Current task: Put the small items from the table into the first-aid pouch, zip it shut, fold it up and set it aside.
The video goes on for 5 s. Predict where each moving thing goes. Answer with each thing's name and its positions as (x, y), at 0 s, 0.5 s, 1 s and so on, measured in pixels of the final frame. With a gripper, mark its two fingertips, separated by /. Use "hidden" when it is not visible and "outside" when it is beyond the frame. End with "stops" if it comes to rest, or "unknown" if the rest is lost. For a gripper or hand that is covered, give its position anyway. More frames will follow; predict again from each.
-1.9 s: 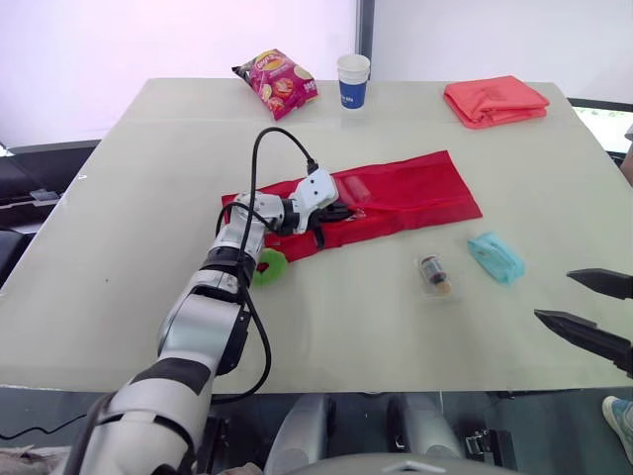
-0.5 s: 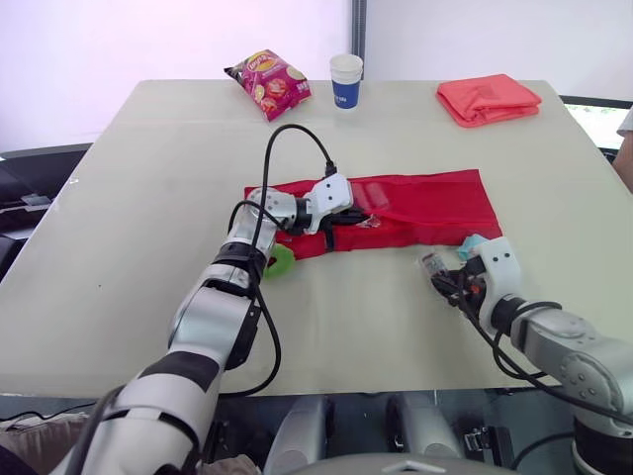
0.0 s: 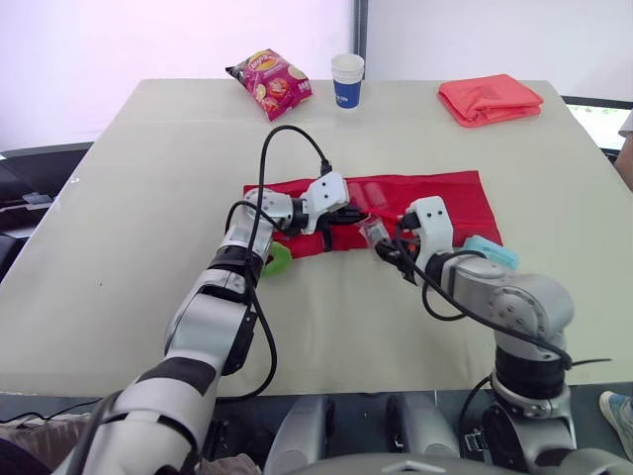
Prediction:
red first-aid pouch: (366, 215) (370, 213) (361, 221) (355, 226) (354, 225) stops
small bottle in clear packet: (377, 236) (382, 221) (381, 219) (379, 221) (378, 222) (377, 222) (376, 221) (378, 222) (381, 220) (379, 215) (378, 214)
green ring zipper pull: (269, 258) (277, 269) (288, 292) (292, 305) (288, 304) (284, 301) (279, 298) (277, 298) (278, 298) (295, 309) (299, 313)
left gripper: (368, 214)/(368, 217) (371, 216)/(371, 219) (372, 224)/(372, 227) (371, 230)/(371, 233) (369, 231)/(369, 234) (365, 230)/(365, 233) stops
right gripper: (376, 247)/(383, 240) (384, 226)/(389, 220) (381, 224)/(385, 218) (377, 227)/(382, 220) (377, 230)/(381, 222) (376, 233)/(381, 226) (376, 231)/(381, 225) (378, 233)/(383, 227) (382, 235)/(387, 228) (379, 227)/(384, 220) (391, 228)/(396, 222)

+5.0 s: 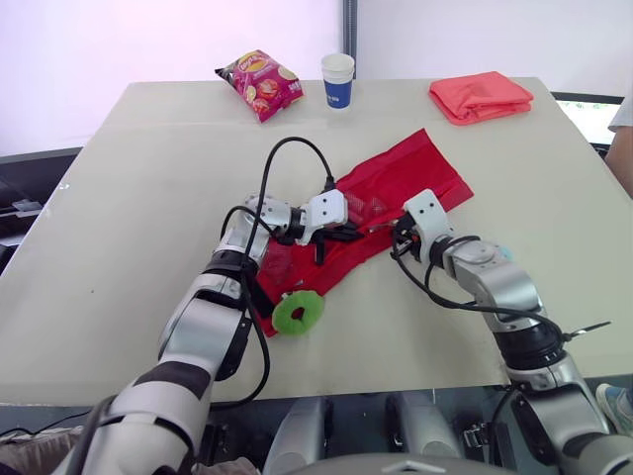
red first-aid pouch: (351, 223) (349, 222) (342, 214) (336, 219) (320, 217) (323, 223) (326, 221) (327, 217) (336, 234) (336, 230) (333, 229)
small bottle in clear packet: (378, 215) (374, 211) (365, 212) (366, 214) (344, 218) (346, 217) (354, 220) (354, 213) (358, 227) (355, 222) (350, 223)
light blue folded mask: (485, 254) (483, 254) (483, 254) (483, 254) (479, 254) (481, 254) hidden hidden hidden hidden (492, 271)
green ring zipper pull: (298, 313) (311, 318) (329, 322) (308, 320) (236, 296) (234, 295) (244, 292) (249, 287) (228, 280) (224, 271) (217, 267)
left gripper: (364, 234)/(364, 237) (365, 234)/(365, 237) (361, 236)/(361, 238) (353, 236)/(353, 238) (321, 229)/(321, 232) (312, 206)/(318, 232) (354, 205)/(365, 227) (356, 195)/(366, 216) (356, 229)/(360, 235) (355, 222)/(358, 227) (344, 206)/(345, 233)
right gripper: (392, 229)/(397, 223) (381, 222)/(386, 215) (375, 224)/(379, 217) (366, 229)/(370, 223) (395, 248)/(422, 211) (389, 253)/(419, 214) (394, 255)/(423, 216) (393, 251)/(424, 212) (396, 255)/(428, 217) (436, 267)/(470, 227) (458, 275)/(492, 234)

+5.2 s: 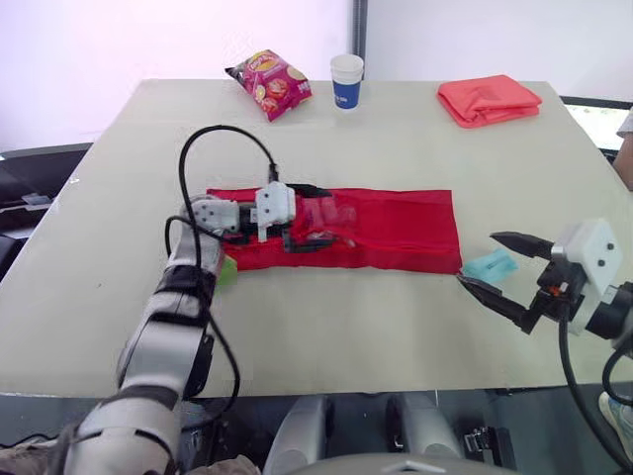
red first-aid pouch: (329, 230) (336, 230) (334, 230) (334, 230) (338, 231) (337, 230) (336, 229) (334, 226) (335, 228) (342, 229) (349, 231)
light blue folded mask: (489, 269) (494, 271) (494, 270) (493, 272) (500, 273) (499, 273) (498, 273) (496, 271) (494, 272) (469, 264) (444, 256)
green ring zipper pull: (213, 269) (220, 267) hidden hidden (223, 264) (222, 264) (222, 264) (222, 268) (223, 267) (228, 268) (234, 268)
left gripper: (332, 194)/(334, 242) (320, 206)/(341, 242) (353, 235)/(370, 278) (343, 226)/(361, 265) (394, 202)/(407, 238) (401, 207)/(409, 243) (408, 213)/(411, 247) (414, 230)/(416, 235) (418, 235)/(420, 238) (425, 237)/(426, 241) (431, 239)/(431, 243)
right gripper: (456, 276)/(490, 236) (481, 270)/(511, 232) (494, 287)/(500, 238) (482, 290)/(482, 246) (492, 285)/(515, 239) (517, 282)/(550, 232) (542, 278)/(586, 225) (489, 282)/(521, 230) (496, 297)/(504, 247) (467, 280)/(474, 247) (438, 263)/(443, 246)

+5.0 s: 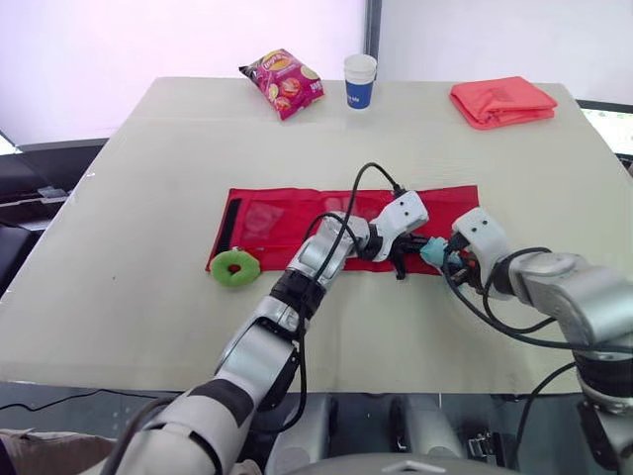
red first-aid pouch: (349, 231) (345, 232) (344, 233) (341, 236) (341, 236) (339, 236) (338, 237) (341, 237) (340, 237) (347, 236) (399, 234)
small bottle in clear packet: hidden hidden hidden hidden hidden hidden (358, 233) (360, 233) (360, 233) (367, 232) (417, 229)
light blue folded mask: (444, 256) (441, 249) (441, 241) (436, 239) (439, 225) (438, 222) (437, 222) (438, 222) (438, 222) (444, 221) (487, 219)
green ring zipper pull: (234, 268) (235, 273) (233, 278) (228, 279) (228, 279) (226, 279) (224, 278) (226, 278) (226, 278) (232, 278) (276, 276)
left gripper: (431, 239)/(431, 243) (437, 232)/(437, 236) (434, 236)/(434, 240) (426, 239)/(427, 243) (427, 243)/(428, 248) (422, 245)/(424, 254) (403, 246)/(407, 263) (330, 245)/(339, 279) (291, 240)/(302, 287) (302, 231)/(312, 280) (301, 226)/(315, 265)
right gripper: (438, 263)/(443, 246) (436, 255)/(440, 242) (433, 250)/(440, 239) (433, 265)/(448, 252) (435, 250)/(441, 241) (441, 247)/(455, 235) (449, 249)/(471, 235) (467, 260)/(476, 251) (471, 265)/(474, 260) (465, 257)/(471, 251) (493, 235)/(517, 222)

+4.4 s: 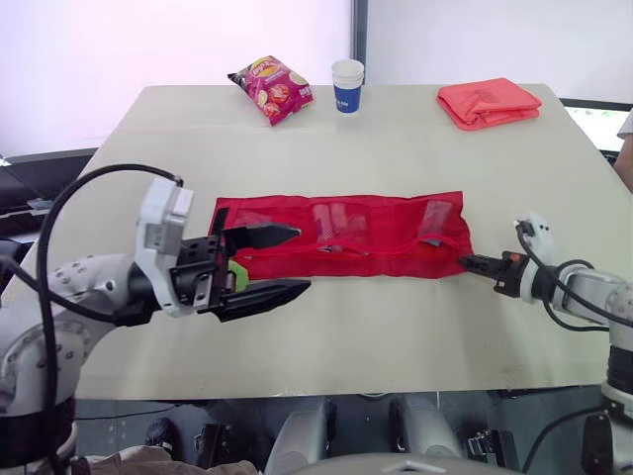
red first-aid pouch: (336, 237) (388, 234) (440, 232) (482, 231) (485, 231) (489, 231) (494, 231) (497, 231) (500, 231) (504, 233) (516, 237)
small bottle in clear packet: (357, 233) (407, 230) (457, 227) (497, 225) (499, 225) (503, 225) (509, 225) (515, 225) (518, 225) (521, 226) (534, 230)
light blue folded mask: (435, 222) (478, 219) (521, 217) (556, 215) (558, 215) (562, 216) (567, 216) (571, 216) (574, 216) (579, 216) (591, 219)
green ring zipper pull: (224, 278) (267, 277) (310, 275) (345, 274) (347, 274) (350, 274) (363, 275) (377, 277) (386, 278) (388, 278) (401, 281)
left gripper: (302, 232)/(312, 283) (301, 227)/(314, 268) (301, 223)/(316, 253) (307, 220)/(323, 240) (341, 222)/(347, 233) (373, 220)/(373, 225) (386, 222)/(386, 227) (394, 228)/(394, 232) (400, 229)/(400, 233) (382, 222)/(382, 227) (399, 218)/(399, 224)
right gripper: (459, 261)/(462, 257) (488, 239)/(507, 228) (516, 217)/(553, 198) (528, 207)/(577, 179) (475, 242)/(513, 205) (437, 270)/(468, 225) (435, 272)/(466, 227) (429, 273)/(461, 228) (426, 274)/(458, 229) (448, 272)/(482, 229) (494, 286)/(529, 237)

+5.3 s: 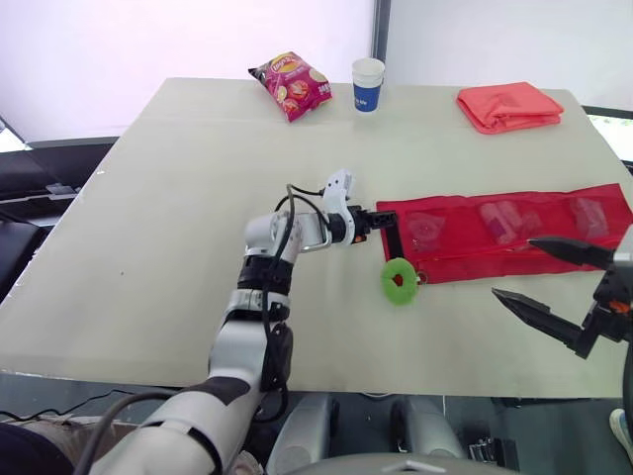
red first-aid pouch: (514, 236) (515, 236) (509, 235) (491, 230) (476, 226) (474, 225) (477, 225) (436, 219) (415, 220) (403, 226) (395, 229)
small bottle in clear packet: (532, 228) (532, 228) (525, 227) (506, 223) (490, 220) (487, 218) (490, 218) (452, 211) (427, 215) (418, 223) (415, 225)
light blue folded mask: (589, 218) (589, 218) (582, 216) (562, 211) (546, 207) (543, 206) (546, 207) (509, 193) (495, 197) (487, 211) (480, 216)
green ring zipper pull: (399, 281) (402, 282) (399, 285) (389, 288) (387, 287) (389, 285) (405, 279) (517, 234) (587, 237) (567, 266) (545, 274)
left gripper: (397, 216)/(397, 221) (407, 215)/(407, 220) (402, 219)/(402, 224) (378, 226)/(378, 230) (365, 224)/(365, 228) (365, 222)/(365, 226) (367, 222)/(367, 226) (325, 226)/(325, 230) (295, 227)/(295, 231) (271, 216)/(272, 219) (282, 177)/(298, 190)
right gripper: (492, 289)/(527, 240) (488, 288)/(525, 239) (468, 293)/(501, 241) (411, 301)/(434, 253) (372, 294)/(393, 258) (388, 289)/(398, 276) (404, 279)/(410, 272) (510, 239)/(510, 225) (580, 247)/(582, 229) (572, 261)/(577, 252) (525, 248)/(549, 247)

